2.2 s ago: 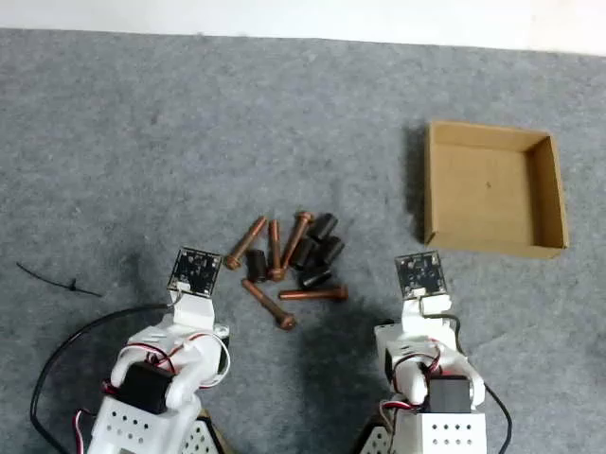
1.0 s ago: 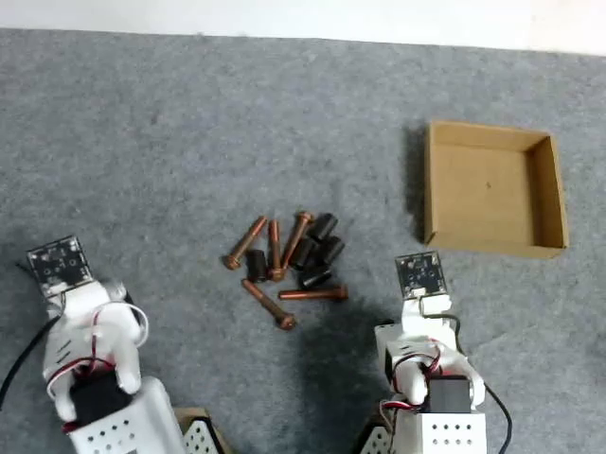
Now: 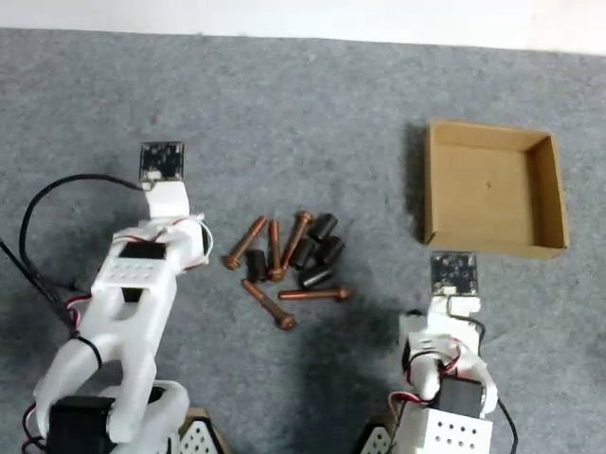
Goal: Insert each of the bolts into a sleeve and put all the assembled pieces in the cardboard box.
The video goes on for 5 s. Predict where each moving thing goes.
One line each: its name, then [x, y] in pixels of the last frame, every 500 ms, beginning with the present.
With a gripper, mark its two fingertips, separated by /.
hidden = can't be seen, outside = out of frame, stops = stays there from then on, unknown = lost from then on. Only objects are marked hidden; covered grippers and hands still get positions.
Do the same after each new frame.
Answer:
right gripper: [433, 297]/[443, 297] [379, 274]/[397, 278] [324, 251]/[350, 258] [318, 245]/[342, 255] [327, 243]/[348, 252] [338, 239]/[357, 247] [340, 237]/[359, 246] [337, 235]/[356, 243] [339, 231]/[357, 241] [344, 231]/[362, 239] [343, 237]/[362, 232]

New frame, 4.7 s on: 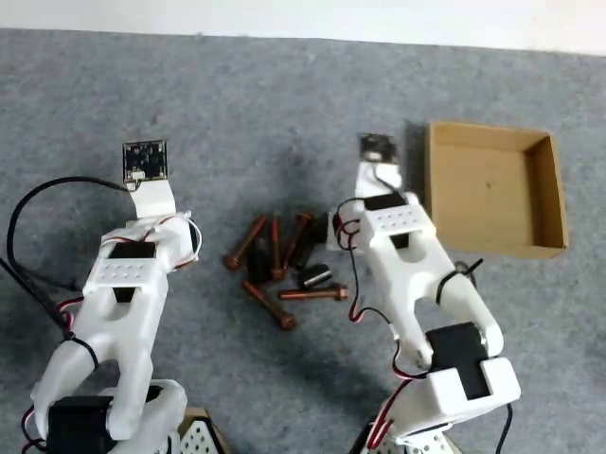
black sleeve: hidden hidden hidden hidden hidden hidden hidden [371, 242] [394, 235] [390, 237] [385, 239]
left gripper: [157, 218]/[174, 216] [157, 218]/[174, 216] [157, 218]/[174, 216] [157, 218]/[174, 216] [157, 218]/[174, 216] [157, 218]/[174, 216] [157, 218]/[174, 216] [157, 218]/[174, 216] [164, 216]/[182, 215] [204, 226]/[225, 234] [227, 235]/[251, 252]
right gripper: [344, 235]/[364, 236] [343, 238]/[361, 230] [343, 242]/[355, 227] [342, 251]/[353, 234] [341, 252]/[354, 236] [345, 248]/[360, 236] [352, 247]/[371, 239] [361, 247]/[382, 240] [382, 239]/[405, 236] [378, 242]/[401, 239] [374, 244]/[397, 240]

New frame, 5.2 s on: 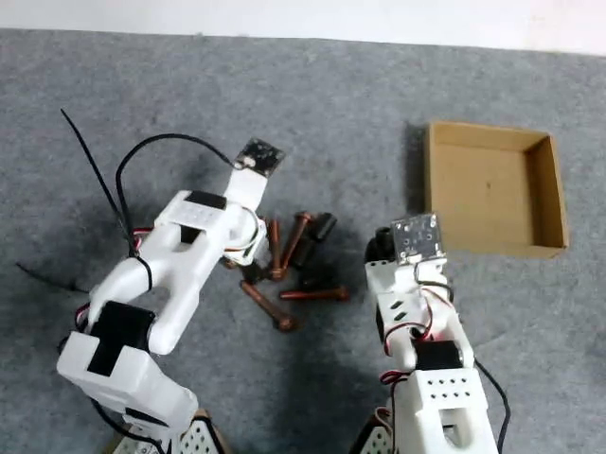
copper bolt: [244, 243] [239, 246] [236, 243] [226, 240] [188, 239] [151, 237] [150, 237] [151, 236] [151, 235] [150, 233] [143, 226]
left gripper: [230, 237]/[254, 257] [219, 236]/[242, 248] [224, 237]/[241, 247] [220, 237]/[231, 246] [180, 234]/[187, 245] [140, 231]/[144, 244] [124, 213]/[162, 224] [127, 234]/[170, 223] [136, 247]/[161, 226] [137, 244]/[143, 228] [132, 234]/[136, 219]

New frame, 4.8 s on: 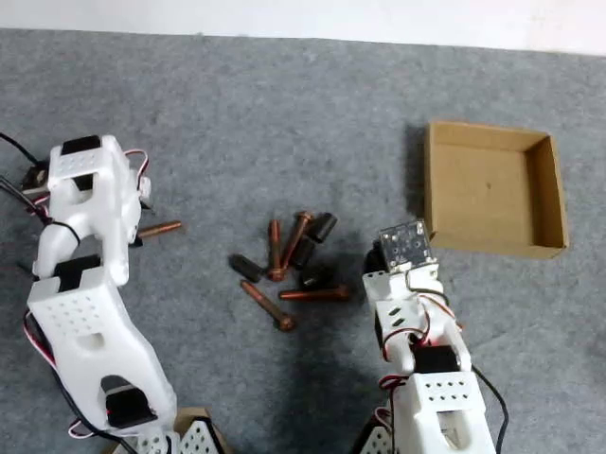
black sleeve: [383, 251] [383, 251] [375, 252] [359, 258] [330, 271] [302, 284] [296, 282] [297, 278] [298, 278] [299, 282] [303, 280]
copper bolt: [150, 232] [134, 217] [140, 216] [163, 221] [212, 234] [261, 247] [254, 235] [261, 241] [263, 249] [285, 274] [294, 275]
left gripper: [138, 243]/[139, 227] [123, 219]/[132, 207] [130, 210]/[140, 201] [153, 210]/[165, 204] [201, 224]/[214, 219] [249, 237]/[263, 233] [241, 228]/[255, 221] [249, 236]/[264, 227] [252, 243]/[267, 236] [270, 270]/[285, 263] [263, 268]/[308, 255]
right gripper: [371, 255]/[394, 250] [371, 255]/[394, 250] [364, 257]/[386, 250] [348, 264]/[370, 255] [320, 278]/[340, 265] [292, 291]/[310, 275] [285, 289]/[303, 273] [287, 286]/[305, 270] [288, 286]/[307, 270] [290, 288]/[308, 271] [293, 287]/[311, 271]

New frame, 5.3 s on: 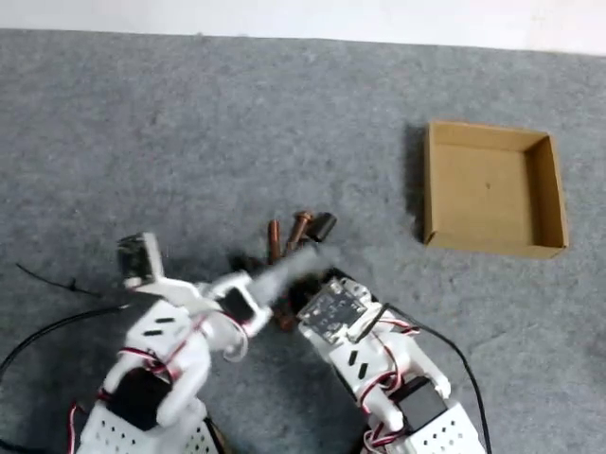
black sleeve: [305, 279] [376, 251] [442, 216] [490, 178] hidden hidden hidden [474, 206] stops
copper bolt: [299, 275] [379, 259] [442, 224] [488, 185] hidden hidden hidden [470, 213] stops
left gripper: [259, 266]/[322, 250] [206, 226]/[227, 204] [185, 213]/[196, 207] [177, 207]/[185, 208] [176, 209]/[185, 210] [176, 209]/[185, 210] [176, 209]/[185, 210] [176, 209]/[185, 210] [176, 209]/[185, 210] [176, 209]/[185, 210] [182, 214]/[191, 215]
right gripper: [294, 287]/[313, 270] [365, 252]/[387, 247] [431, 214]/[453, 217] [476, 180]/[498, 187] [461, 192]/[484, 202] [413, 174]/[441, 176] [355, 204]/[384, 204] [310, 228]/[339, 228] [313, 230]/[340, 231] [315, 226]/[338, 226] [327, 220]/[347, 219]

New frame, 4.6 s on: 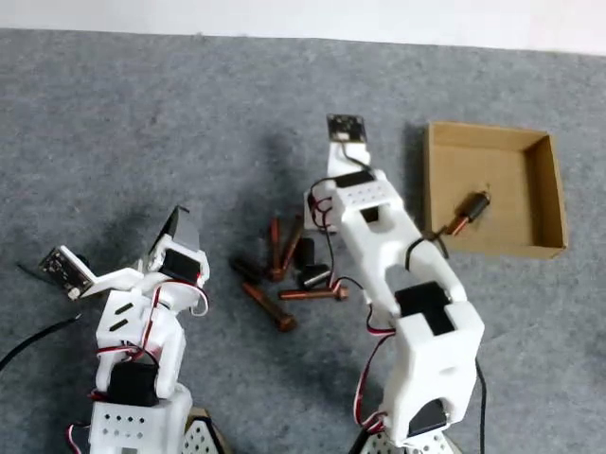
left gripper: [176, 209]/[185, 210] [183, 215]/[192, 216] [197, 225]/[207, 225] [232, 243]/[245, 244] [243, 249]/[256, 250] [246, 250]/[260, 251] [241, 257]/[256, 260] [262, 261]/[281, 259] [263, 254]/[284, 252] [261, 252]/[283, 249] [264, 250]/[282, 247]
right gripper: [317, 225]/[337, 225] [330, 218]/[350, 218] [342, 214]/[362, 213] [350, 223]/[372, 221] [348, 232]/[370, 229] stops

